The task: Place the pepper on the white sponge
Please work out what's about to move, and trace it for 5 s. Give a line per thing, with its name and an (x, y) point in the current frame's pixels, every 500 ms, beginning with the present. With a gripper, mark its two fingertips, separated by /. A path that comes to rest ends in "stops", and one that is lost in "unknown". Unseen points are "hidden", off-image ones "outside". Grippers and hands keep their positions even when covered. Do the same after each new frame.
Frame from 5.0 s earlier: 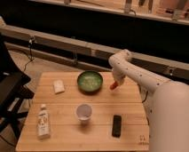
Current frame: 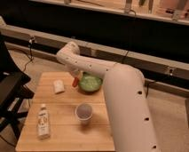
red pepper: (76, 82) (74, 82) (73, 82) (72, 82) (71, 83) (70, 83) (68, 83) (67, 83) (66, 83) (65, 84) (63, 84)
robot's right gripper: (76, 79)/(75, 79) (74, 79)/(73, 79) (73, 79)/(72, 79) (71, 79)/(70, 79) (69, 80)/(68, 80) (68, 80)/(67, 80) (67, 80)/(66, 80) (66, 80)/(65, 80) (65, 81)/(64, 81) stops

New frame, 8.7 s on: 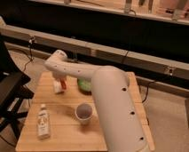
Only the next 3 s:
robot's right gripper: (62, 82)/(61, 82) (62, 82)/(61, 82) (62, 82)/(61, 82) (62, 82)/(61, 82) (60, 82)/(59, 82) (63, 82)/(54, 85) (64, 83)/(51, 87)

